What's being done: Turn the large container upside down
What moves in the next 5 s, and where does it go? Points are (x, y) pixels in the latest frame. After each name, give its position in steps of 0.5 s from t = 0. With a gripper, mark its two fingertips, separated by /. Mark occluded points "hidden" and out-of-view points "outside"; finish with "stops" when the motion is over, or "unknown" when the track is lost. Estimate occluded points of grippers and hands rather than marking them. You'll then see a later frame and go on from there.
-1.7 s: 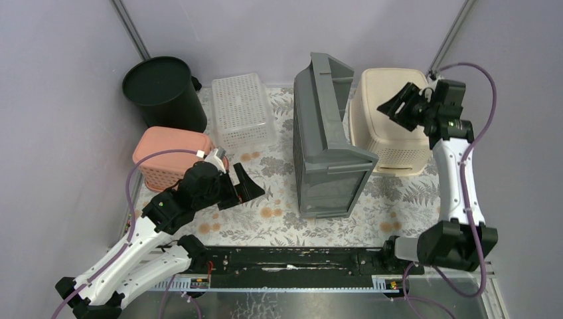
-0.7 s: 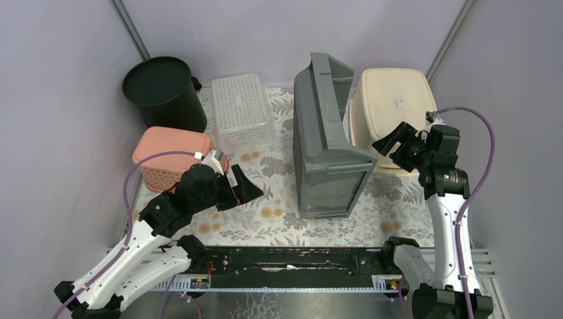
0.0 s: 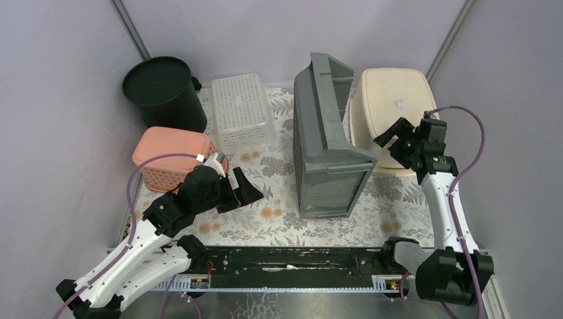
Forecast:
cream perforated basket: (393, 121) (398, 110) (407, 102) stops
robot's left gripper: (243, 202)/(262, 196) (243, 202)/(262, 196) (243, 203)/(263, 196) (243, 202)/(263, 196) (243, 201)/(263, 195) (243, 201)/(262, 195) (244, 198)/(264, 193) (260, 160)/(282, 158) (255, 158)/(277, 154) (236, 146)/(257, 138) (235, 146)/(255, 138)
robot's right gripper: (376, 139)/(392, 153) (380, 124)/(396, 139) (401, 106)/(413, 124) (402, 103)/(414, 121) (407, 69)/(421, 86) (397, 56)/(403, 74) (382, 31)/(386, 45) (336, 41)/(354, 45) (334, 45)/(360, 47) (336, 56)/(363, 58) (338, 61)/(365, 64)

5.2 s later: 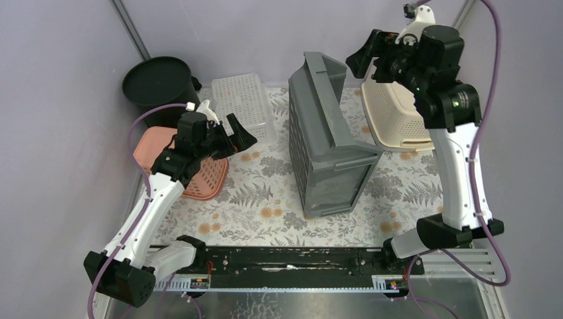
large grey crate: (329, 139) (329, 139) (329, 139) (328, 139) (327, 138) (323, 135) (313, 129) (297, 134) (289, 137) (284, 137) (278, 135)
robot's left gripper: (235, 146)/(255, 139) (234, 148)/(254, 140) (234, 149)/(253, 141) (234, 153)/(253, 145) (234, 156)/(253, 148) (236, 162)/(254, 153) (238, 160)/(256, 151) (237, 146)/(254, 138) (236, 140)/(253, 132) (237, 137)/(254, 129) (236, 131)/(253, 122)
robot's right gripper: (347, 59)/(373, 60) (335, 76)/(354, 73) (319, 86)/(334, 86) (310, 94)/(317, 99) (309, 95)/(312, 100) (308, 92)/(307, 99) (309, 83)/(305, 92) (290, 87)/(286, 96) (291, 83)/(285, 93) (284, 81)/(276, 92) (274, 75)/(267, 86)

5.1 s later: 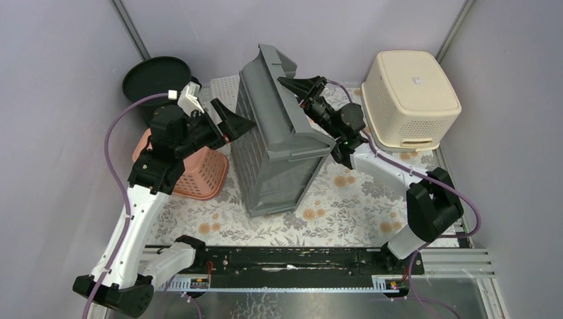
large grey crate: (276, 135) (280, 135) (283, 134) (288, 134) (294, 132) (301, 132) (308, 134) (316, 135) (319, 139) (321, 144) (319, 149)
robot's left gripper: (236, 131)/(253, 122) (239, 132)/(256, 123) (245, 132)/(261, 123) (252, 133)/(269, 125) (262, 133)/(279, 127) (272, 130)/(289, 124) (283, 129)/(301, 124) (287, 135)/(306, 130) (290, 140)/(309, 136) (291, 145)/(310, 141) (287, 153)/(306, 150)
robot's right gripper: (279, 78)/(269, 92) (297, 89)/(284, 107) (308, 92)/(299, 108) (307, 89)/(304, 104) (308, 99)/(313, 112) (316, 107)/(322, 119) (325, 115)/(333, 126) (328, 132)/(336, 143) (331, 144)/(342, 153) (333, 152)/(345, 160) (332, 162)/(345, 171)

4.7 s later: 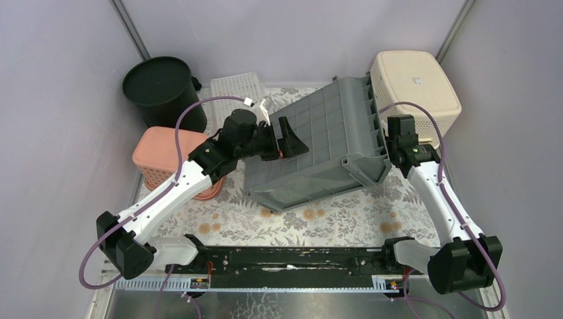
large grey crate: (320, 147) (318, 151) (316, 155) (312, 160) (309, 165) (307, 169) (304, 174) (303, 176) (302, 178) stops
robot's left gripper: (288, 151)/(307, 148) (286, 155)/(305, 151) (284, 157)/(303, 154) (284, 159)/(302, 155) (283, 161)/(301, 157) (283, 162)/(301, 159) (282, 165)/(300, 161) (281, 167)/(299, 163) (281, 169)/(298, 166) stops
robot's right gripper: (332, 157)/(345, 166) (332, 167)/(345, 176) (332, 170)/(345, 179) (335, 180)/(349, 188) (337, 189)/(352, 197) (338, 193)/(353, 201) (340, 195)/(358, 204) (342, 195)/(359, 205) (345, 197)/(365, 207) (352, 194)/(376, 204) (373, 196)/(397, 204)

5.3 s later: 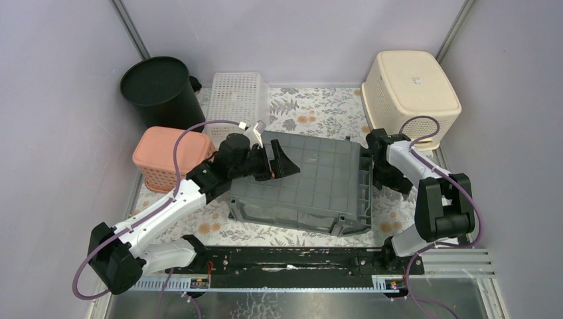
robot's left gripper: (281, 172)/(299, 169) (281, 171)/(299, 168) (275, 167)/(293, 164) (257, 176)/(272, 174) (253, 189)/(267, 188) (251, 198)/(266, 196) (245, 191)/(262, 188) (241, 152)/(263, 143) (232, 145)/(251, 133) (232, 136)/(252, 124) (232, 137)/(251, 126)
robot's right gripper: (382, 189)/(406, 198) (387, 172)/(411, 185) (362, 154)/(387, 165) (347, 153)/(367, 160) (333, 127)/(343, 136) (326, 86)/(335, 81) (320, 50)/(342, 46) (325, 100)/(348, 103) (329, 130)/(352, 134) (344, 155)/(365, 160) (341, 168)/(360, 173)

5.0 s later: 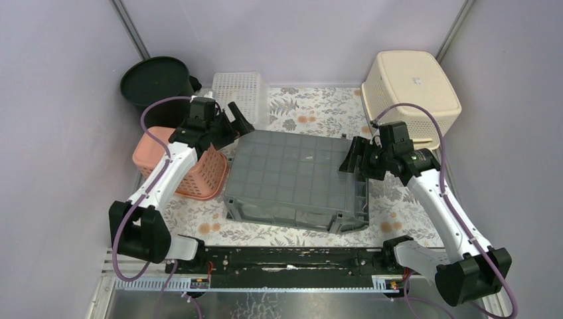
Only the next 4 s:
large grey crate: (297, 181) (296, 181) (297, 181) (303, 177) (309, 173) (309, 169) (308, 166) stops
robot's left gripper: (232, 139)/(251, 127) (233, 152)/(251, 142) (233, 156)/(252, 146) (237, 158)/(257, 150) (244, 165)/(265, 158) (246, 174)/(267, 168) (257, 181)/(279, 175) (271, 186)/(292, 182) (270, 167)/(291, 164)
robot's right gripper: (340, 168)/(359, 174) (338, 170)/(354, 176) (337, 164)/(353, 169) (338, 155)/(355, 160) (339, 137)/(355, 143) (330, 123)/(346, 129) (301, 113)/(315, 117) (289, 119)/(302, 123) (336, 125)/(355, 130)

